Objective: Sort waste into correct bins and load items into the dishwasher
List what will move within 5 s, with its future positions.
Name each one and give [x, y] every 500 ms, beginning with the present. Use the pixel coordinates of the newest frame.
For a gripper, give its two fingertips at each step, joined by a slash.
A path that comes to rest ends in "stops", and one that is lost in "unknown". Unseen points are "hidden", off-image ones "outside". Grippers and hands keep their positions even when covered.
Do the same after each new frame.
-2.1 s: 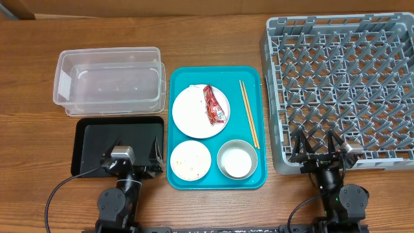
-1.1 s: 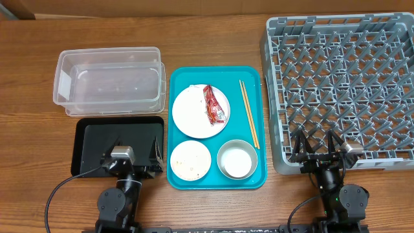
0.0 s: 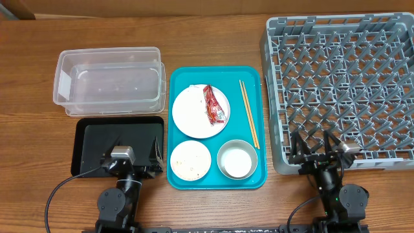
white cup: [237, 162] [237, 162] [237, 162] [237, 162] [237, 162] [237, 162] [237, 162] [237, 162] [238, 159] [238, 147] [234, 127]
robot's left gripper: [121, 137]/[155, 137] [121, 137]/[155, 137] [121, 137]/[155, 137] [121, 137]/[155, 137] [127, 137]/[159, 138] [144, 142]/[169, 145] [178, 122]/[201, 125] [216, 154]/[242, 162] [228, 159]/[230, 160] [221, 134]/[221, 134] [218, 122]/[218, 122]
robot's right gripper: [295, 132]/[324, 130] [300, 140]/[332, 135] [287, 132]/[315, 125] [240, 158]/[268, 150] [235, 142]/[263, 131] [256, 128]/[288, 122] [274, 119]/[305, 124] [275, 122]/[306, 127] [275, 122]/[306, 128] [275, 122]/[306, 127] [244, 138]/[262, 119]

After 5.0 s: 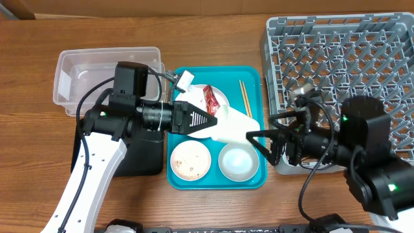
white cup: [234, 126] [235, 132] [240, 128] [271, 129] [304, 142] [297, 148] stops
pale pink bowl: [190, 160] [190, 160] [190, 160] [190, 160] [190, 160] [190, 160] [190, 160] [189, 162] [178, 158] [160, 145] [151, 139]
white rice: [190, 165] [190, 165] [190, 165] [190, 165] [190, 165] [190, 165] [190, 165] hidden [177, 163] [155, 152] [140, 152]
robot's left gripper: [217, 122]/[217, 122] [219, 124]/[219, 124] [219, 122]/[219, 123] [206, 127]/[220, 127] [194, 134]/[215, 132] [189, 141]/[210, 141] [196, 162]/[213, 166] [205, 172]/[207, 172] [204, 169]/[204, 169] [167, 135]/[167, 135] [149, 128]/[149, 128]
robot's right gripper: [245, 137]/[265, 119] [240, 149]/[246, 127] [241, 146]/[245, 130] [284, 123]/[302, 121] [300, 140]/[323, 147] [293, 129]/[327, 141] [288, 105]/[318, 112] [285, 109]/[316, 115] stops

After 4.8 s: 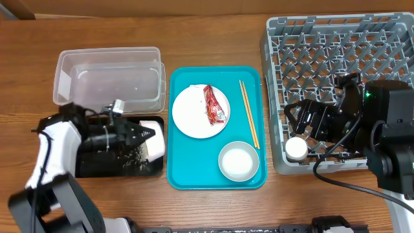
pale pink bowl: [151, 140] [151, 136] [150, 136] [150, 139] [146, 145] [170, 155] [187, 163] stops
robot's left gripper: [154, 132]/[154, 132] [149, 128]/[149, 128] [148, 131]/[148, 131] [147, 133]/[147, 133] [146, 137]/[146, 137] [191, 155]/[191, 155] [198, 166]/[210, 168] [189, 108]/[212, 110] [184, 112]/[200, 113] [188, 114]/[197, 114] [190, 118]/[193, 118]

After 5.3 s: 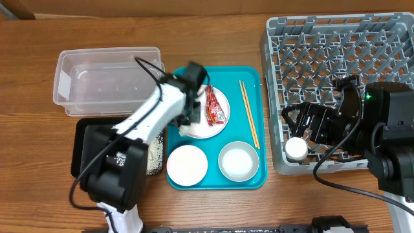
crumpled white napkin: [190, 113] [137, 90] [125, 86] stops
red wrapper: [214, 106] [214, 106] [214, 106] [209, 105] [180, 95] [150, 85] [144, 81] stops
robot's left gripper: [181, 119]/[182, 119] [121, 78]/[137, 73] [184, 82]/[201, 82] [204, 114]/[210, 114] [177, 88]/[177, 88] [120, 78]/[140, 70] [110, 100]/[149, 95] [98, 117]/[143, 113] [100, 116]/[144, 112] [100, 116]/[144, 112] [91, 100]/[138, 100]
robot's right gripper: [283, 113]/[313, 118] [282, 113]/[312, 117] [282, 116]/[312, 118] [282, 117]/[312, 120] [282, 118]/[312, 121] [282, 118]/[312, 120] [285, 107]/[316, 106] [285, 111]/[317, 110] [285, 111]/[316, 111] [281, 108]/[312, 109] [277, 105]/[307, 108]

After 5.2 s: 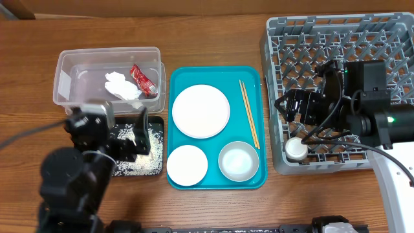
wooden chopstick: [248, 114] [248, 114] [248, 114] [248, 114] [248, 114] [248, 114] [244, 112] [249, 104] [263, 74] [276, 83] [285, 89]
robot's left gripper: [101, 105]/[145, 109] [125, 133]/[160, 141] [135, 135]/[168, 144] stops
robot's right gripper: [276, 104]/[305, 108] [275, 104]/[304, 108] [275, 104]/[304, 108] [275, 103]/[304, 108] [235, 122]/[261, 118] [242, 117]/[256, 117] [241, 124]/[249, 123] [248, 122]/[248, 122] [278, 81]/[278, 81] [283, 83]/[291, 82] [246, 94]/[261, 91]

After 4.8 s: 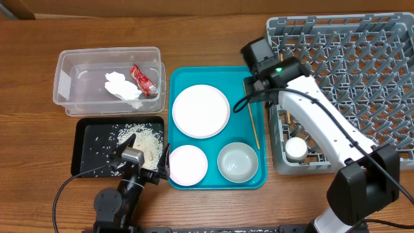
wooden chopstick: [251, 115] [250, 115] [249, 115] [252, 106] [278, 87] [283, 80] stops
grey bowl: [237, 162] [237, 162] [237, 162] [237, 162] [237, 162] [237, 162] [237, 162] [237, 162] [258, 136] [284, 104] [310, 72]
robot's right gripper: [252, 92]/[267, 89] [244, 109]/[255, 107] [247, 112]/[252, 112] [252, 109]/[252, 109] [286, 62]/[287, 62] [272, 86]/[284, 84] [234, 124]/[249, 121] [240, 146]/[258, 142] [252, 151]/[254, 151] [257, 139]/[257, 139] [324, 84]/[324, 84]

